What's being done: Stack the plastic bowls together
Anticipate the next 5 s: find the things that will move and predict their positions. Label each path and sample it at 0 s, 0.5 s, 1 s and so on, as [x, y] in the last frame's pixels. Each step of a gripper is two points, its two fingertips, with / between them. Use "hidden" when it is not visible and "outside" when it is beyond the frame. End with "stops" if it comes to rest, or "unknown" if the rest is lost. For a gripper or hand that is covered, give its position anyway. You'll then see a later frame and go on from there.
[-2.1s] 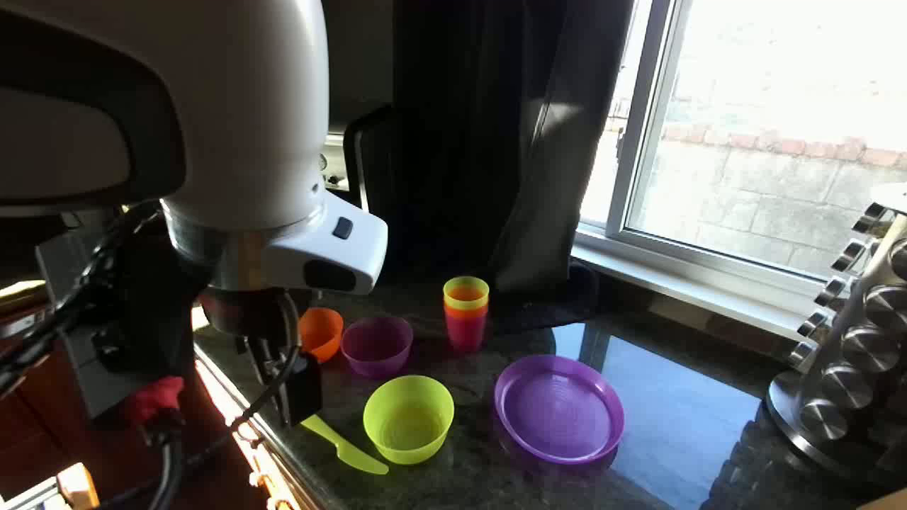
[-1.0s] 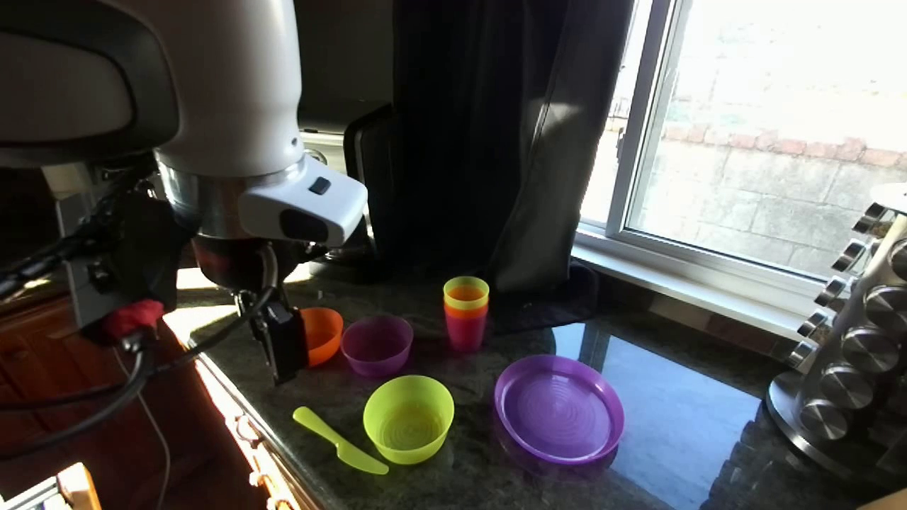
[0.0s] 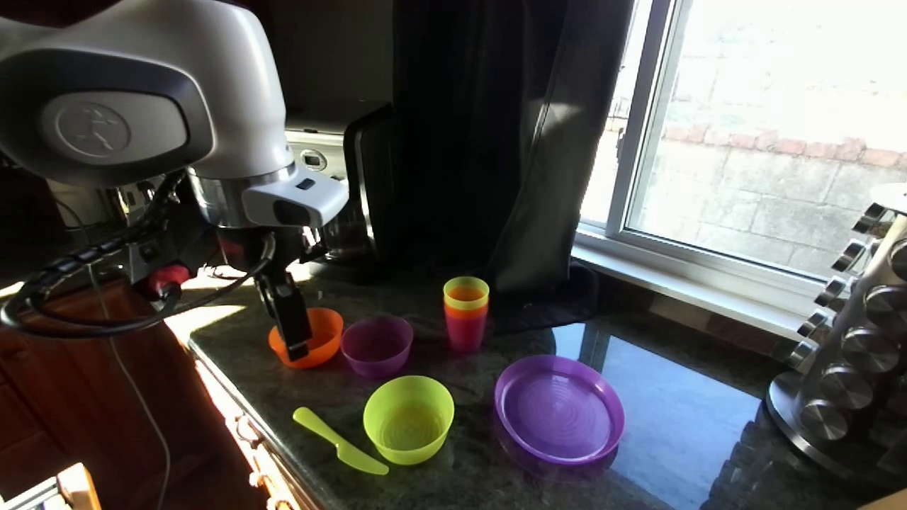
orange plastic bowl: [306, 337] [306, 337] [306, 337] [306, 337] [306, 337] [306, 337] [303, 328] [300, 310] [311, 304] [332, 310] [349, 316]
gripper: [301, 355]/[279, 314] [296, 363]/[275, 323] [293, 367]/[269, 333] [313, 360]/[288, 329] [319, 361]/[301, 336] [318, 358]/[314, 351] [320, 343]/[319, 342] [314, 319]/[313, 318] [332, 310]/[331, 309] [355, 324]/[355, 323] [359, 339]/[358, 338]

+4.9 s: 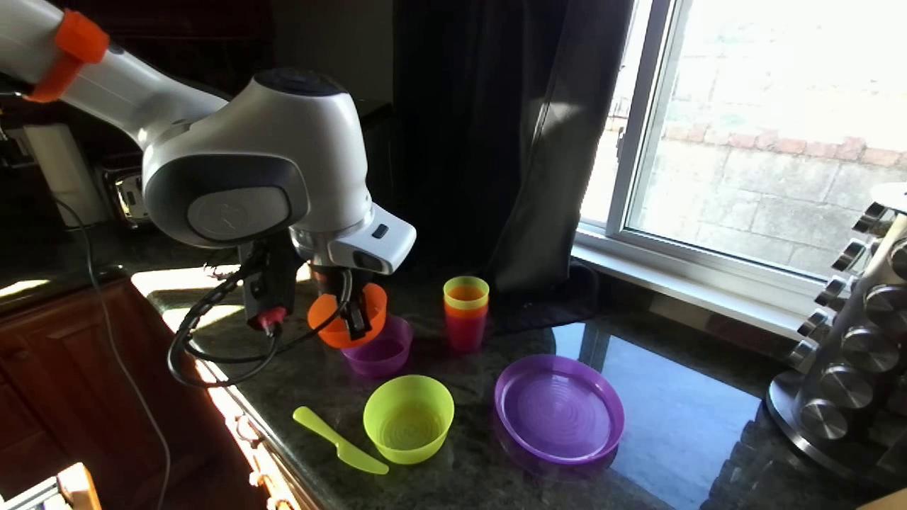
orange plastic bowl: [347, 315] [354, 321] [366, 329] [376, 341] [376, 343] [372, 340] [359, 331] [349, 324] hidden hidden hidden
purple plastic bowl: [377, 346] [377, 346] [377, 346] [377, 346] [377, 346] [372, 344] [359, 336] [349, 330] hidden hidden hidden
gripper: [358, 336]/[358, 334] [363, 343]/[362, 341] [372, 350]/[372, 348] [379, 362]/[374, 341] [376, 374]/[367, 338] [372, 366]/[370, 357] [370, 352]/[370, 350] [351, 361]/[351, 358] [358, 394]/[358, 390] [367, 410]/[367, 405] [375, 417]/[375, 413]

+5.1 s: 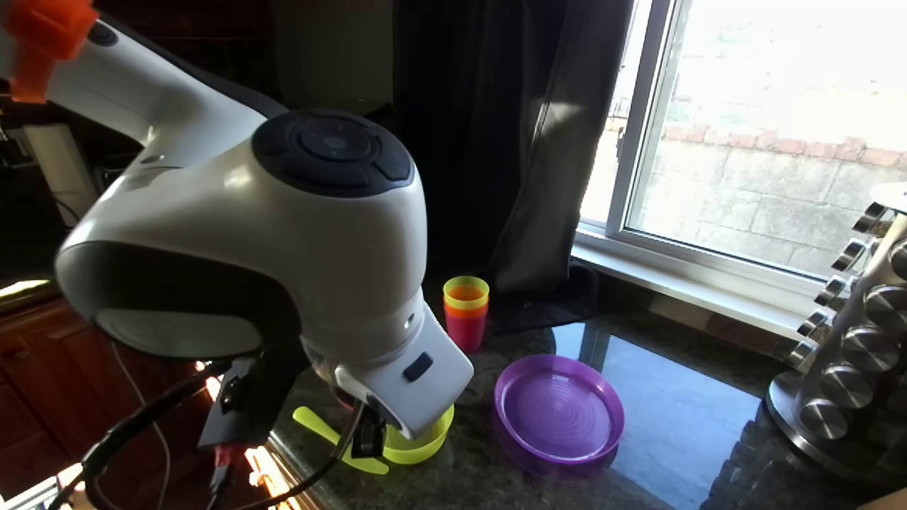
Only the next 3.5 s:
gripper: [377, 420]/[378, 416] [390, 428]/[390, 424] [397, 434]/[398, 430] [401, 447]/[404, 416] [404, 447]/[405, 378] [383, 436]/[362, 372] [378, 398]/[332, 358] [379, 354]/[325, 332]

